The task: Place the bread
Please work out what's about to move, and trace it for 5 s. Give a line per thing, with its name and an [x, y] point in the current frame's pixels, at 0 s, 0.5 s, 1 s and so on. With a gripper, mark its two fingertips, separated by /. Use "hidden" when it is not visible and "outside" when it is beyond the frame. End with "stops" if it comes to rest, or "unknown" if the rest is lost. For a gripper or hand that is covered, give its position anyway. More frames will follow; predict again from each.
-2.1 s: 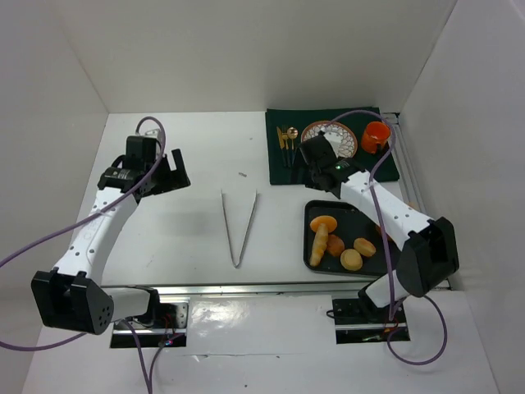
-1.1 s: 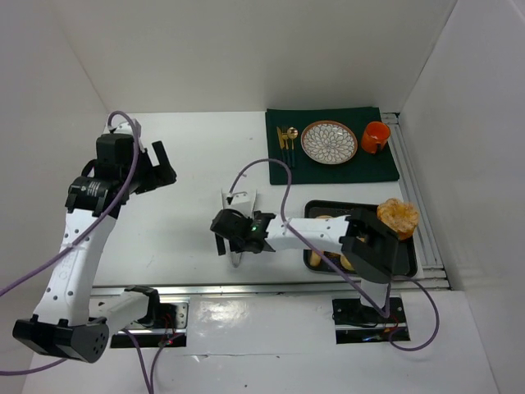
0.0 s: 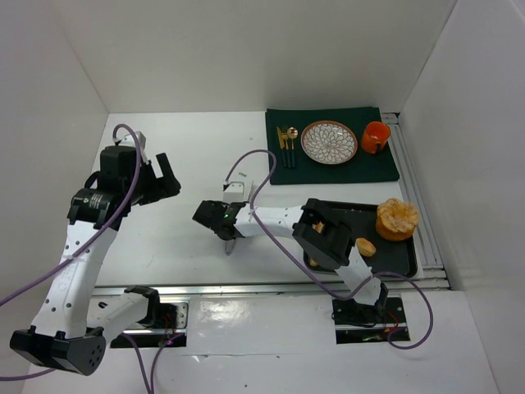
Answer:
metal tongs: [235, 217] [255, 203] [303, 209] [327, 224] [333, 235] [332, 242] [326, 189] [334, 142] [345, 137] [371, 137] [380, 197]
long bread roll: [319, 245] [319, 245] [319, 245] [319, 245] [319, 245] [321, 245] [321, 180] [336, 143] [341, 141] stops
robot's left gripper: [149, 192]/[179, 184] [147, 193]/[177, 185] [150, 193]/[179, 186] [151, 193]/[180, 186] [152, 195]/[181, 187] [155, 197]/[183, 189] [157, 197]/[184, 189] [161, 191]/[189, 185] [163, 192]/[191, 186] [165, 191]/[192, 185] [169, 189]/[197, 184]
robot's right gripper: [227, 225]/[243, 225] [252, 212]/[258, 212] [300, 212]/[307, 213] [325, 233]/[334, 236] [328, 239]/[342, 243] [329, 248]/[336, 250] [324, 192]/[331, 194] [331, 137]/[337, 138] [330, 137]/[344, 141] [364, 134]/[378, 139] [373, 203]/[387, 210]

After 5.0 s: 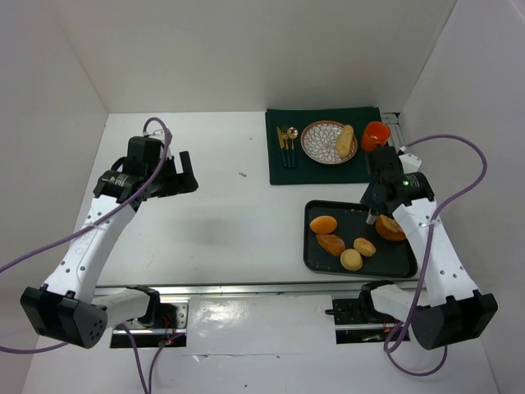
metal tongs: [380, 197] [375, 211] [376, 213] [380, 211] [382, 206] [379, 178] [322, 134] [316, 132] [317, 134] [311, 132] [249, 143]
large round orange bread: [396, 220] [396, 220] [396, 220] [396, 220] [397, 214] [390, 177] [334, 126] [325, 124] [324, 132] stops
robot's left gripper: [169, 189]/[197, 184] [168, 189]/[196, 185] [166, 187]/[195, 183] [167, 188]/[196, 184] [169, 185]/[197, 181] [168, 185]/[197, 180] [166, 183]/[195, 179] [164, 184]/[193, 179] [163, 185]/[192, 180] [162, 185]/[191, 180] [148, 187]/[177, 176]
robot's right gripper: [373, 203]/[386, 210] [368, 214]/[382, 221] [369, 216]/[382, 223] [370, 218]/[382, 225] [377, 216]/[382, 219] [380, 178]/[385, 180] [317, 135]/[322, 135] [312, 137]/[317, 137] [311, 140]/[319, 141] [308, 135]/[318, 136] [237, 146]/[247, 145]

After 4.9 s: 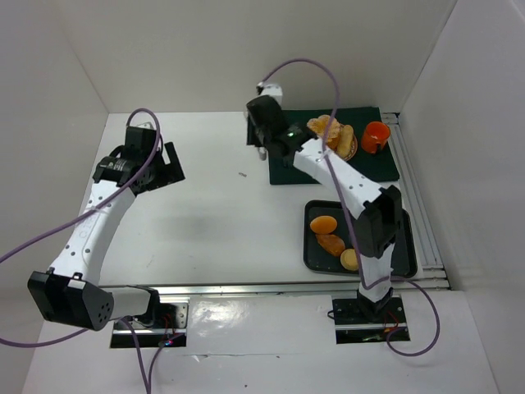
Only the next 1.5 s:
metal tongs: [258, 134] [223, 166] [212, 167] [212, 167]
robot's right gripper: [252, 135]/[263, 135] [209, 173]/[232, 169] [270, 142]/[296, 146] [295, 178]/[321, 183]

